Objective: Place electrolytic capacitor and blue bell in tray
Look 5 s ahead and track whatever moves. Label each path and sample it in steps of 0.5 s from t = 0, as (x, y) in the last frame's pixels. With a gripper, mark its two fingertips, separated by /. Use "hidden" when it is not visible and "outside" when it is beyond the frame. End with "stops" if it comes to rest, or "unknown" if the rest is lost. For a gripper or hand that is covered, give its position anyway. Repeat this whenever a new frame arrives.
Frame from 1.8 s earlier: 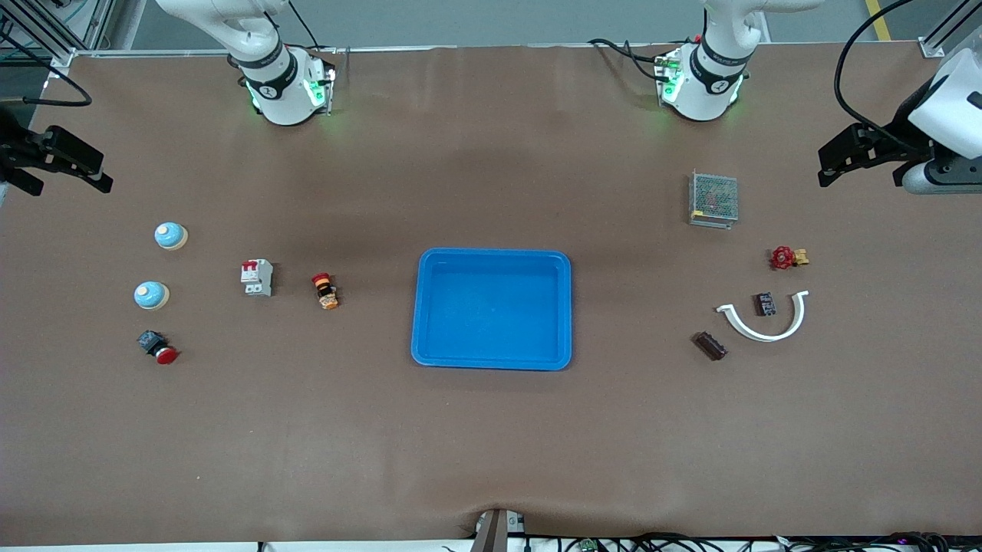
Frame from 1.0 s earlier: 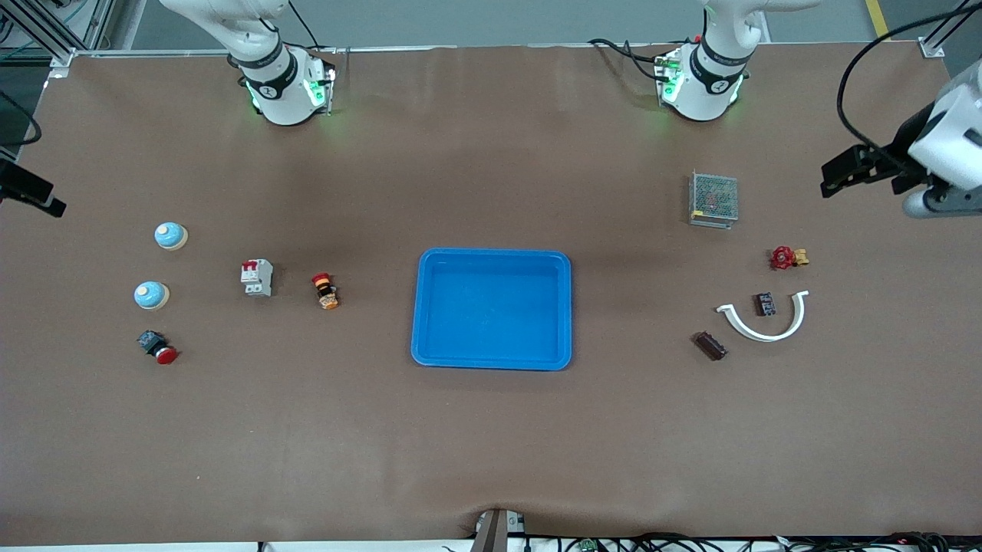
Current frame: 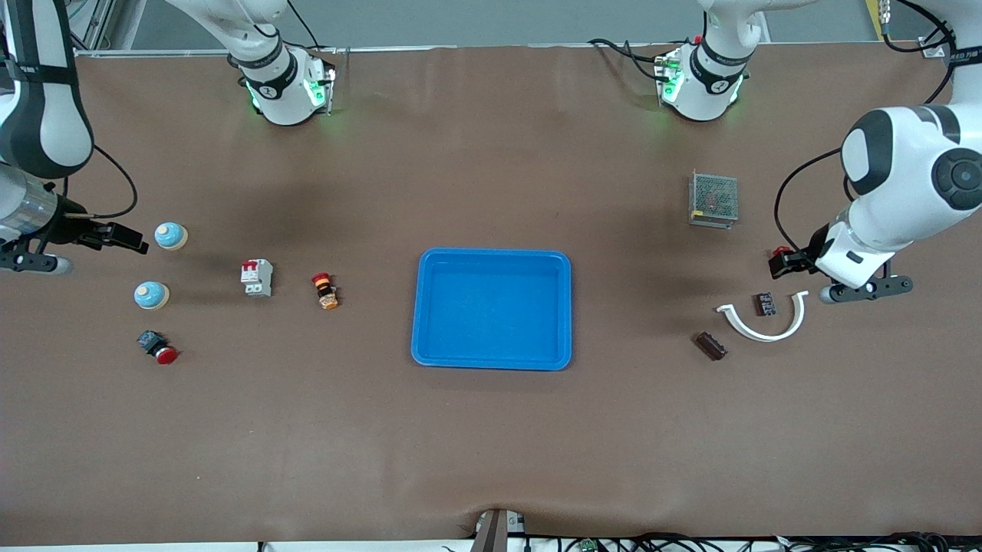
blue bell: (170, 235) (170, 235) (170, 235) (170, 235) (170, 235) (168, 235) (168, 234) (168, 234) (169, 233) (207, 236) (245, 239)
black electrolytic capacitor: (764, 304) (764, 304) (764, 304) (764, 304) (766, 304) (770, 304) (751, 304) (699, 300) (648, 296) (591, 296) (534, 296)
robot's left gripper: (774, 275)/(808, 270) (770, 292)/(798, 287) (761, 302)/(784, 297) (752, 301)/(773, 297) (757, 301)/(777, 297) (759, 305)/(772, 301) (759, 299)/(773, 295) (711, 294)/(724, 287) (643, 295)/(655, 286) (580, 295)/(590, 285) (538, 294)/(548, 283)
robot's right gripper: (103, 246)/(145, 249) (117, 249)/(159, 249) (124, 239)/(164, 238) (131, 238)/(170, 237) (136, 237)/(175, 236) (139, 236)/(177, 234) (145, 237)/(183, 236) (152, 239)/(179, 238) (158, 235)/(184, 233) (181, 232)/(209, 232) (238, 237)/(266, 243)

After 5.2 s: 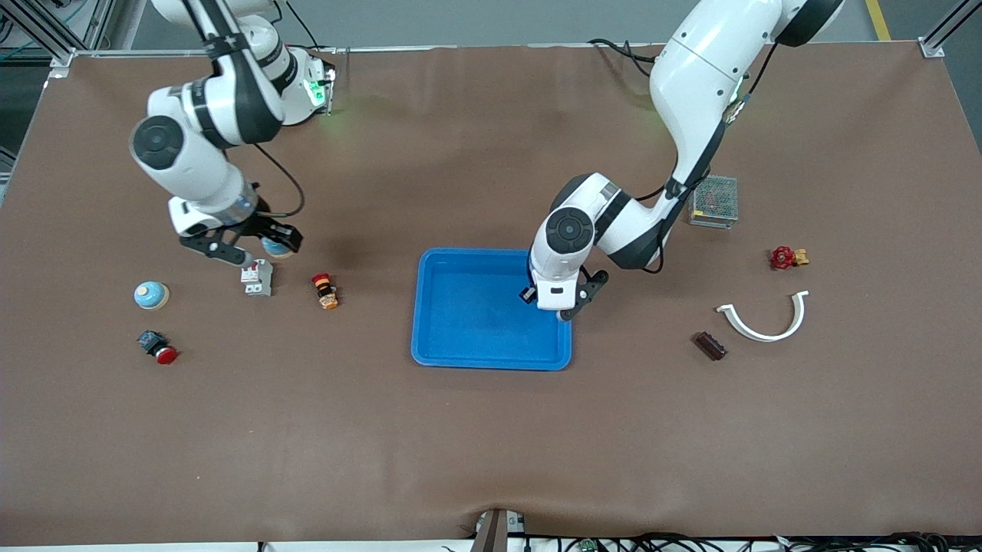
blue bell: (278, 242) (356, 258) (407, 278) (430, 280) (452, 283) stops
dark brown electrolytic capacitor: (709, 345) (709, 345) (709, 345) (709, 345) (709, 345) (710, 348) (710, 351) (710, 351) (700, 348) (652, 345) (597, 338)
robot's left gripper: (535, 292)/(545, 282) (529, 302)/(550, 279) (557, 323)/(584, 292) (626, 331)/(659, 303) (685, 345)/(715, 317) (706, 359)/(731, 331) (703, 358)/(720, 337) (705, 351)/(713, 341) (695, 350)/(703, 340) (650, 344)/(656, 332) (591, 336)/(596, 323)
robot's right gripper: (271, 239)/(298, 248) (349, 252)/(375, 265) (398, 269)/(423, 286) (438, 280)/(461, 296) (449, 274)/(472, 289) (447, 275)/(469, 291) (445, 274)/(472, 295) (435, 271)/(467, 293) (391, 290)/(432, 303) (291, 331)/(339, 330) (236, 341)/(284, 333)

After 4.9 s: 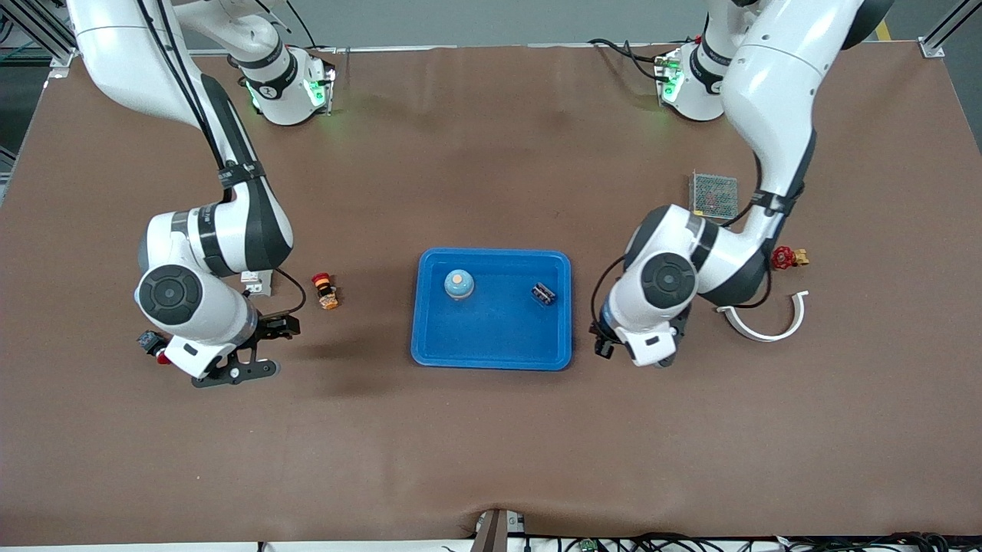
blue bell: hidden hidden hidden hidden (150, 294) (150, 294) (150, 294) (150, 295) (151, 296) (154, 299) (172, 306)
dark brown electrolytic capacitor: (605, 339) (554, 333) (539, 333) stops
robot's left gripper: (600, 337)/(604, 325) (550, 333)/(554, 321) (534, 336)/(537, 324) (533, 344)/(540, 321) (547, 365)/(559, 325) (601, 338)/(626, 297) (675, 295)/(716, 260) (738, 253)/(791, 227) (774, 214)/(837, 198) (800, 199)/(868, 194) (828, 187)/(896, 185)
robot's right gripper: (238, 342)/(286, 334) (208, 322)/(253, 312) (160, 303)/(203, 293) (122, 289)/(165, 278) (119, 287)/(161, 278) (126, 295)/(166, 286) (122, 301)/(162, 292) (128, 300)/(167, 291) (137, 300)/(165, 293) (141, 301)/(167, 293) (123, 306)/(151, 299)

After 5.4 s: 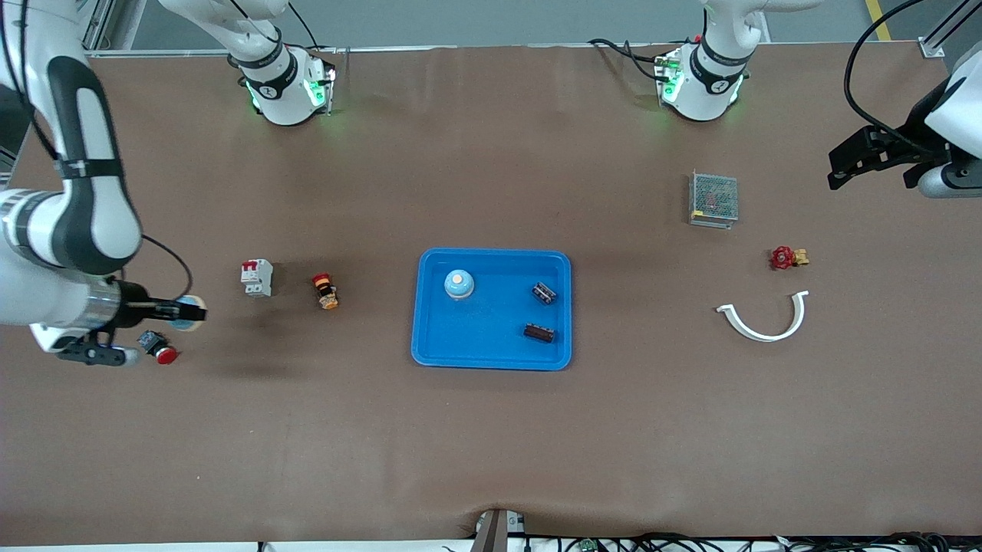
blue bell: (187, 313) (296, 310) (373, 319) (434, 327) (442, 327) (450, 327) stops
robot's right gripper: (176, 312)/(204, 315) (285, 305)/(309, 321) (362, 309)/(379, 333) (428, 314)/(436, 342) (453, 314)/(458, 341) (456, 314)/(462, 340) (451, 309)/(461, 345) (451, 309)/(463, 346) (441, 305)/(456, 342) (365, 333)/(399, 362) (283, 360)/(330, 370)

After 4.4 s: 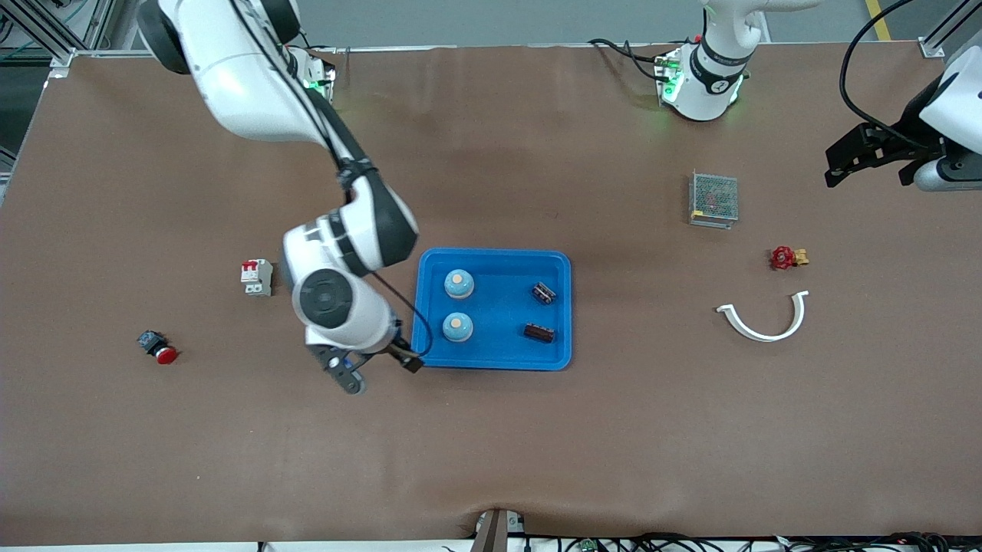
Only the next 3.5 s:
robot's right gripper: (381, 327)/(412, 358) (293, 357)/(340, 370) (201, 369)/(251, 368) (150, 363)/(198, 360) (120, 346)/(168, 343) (57, 293)/(113, 292) (60, 248)/(120, 247) (39, 200)/(104, 200)

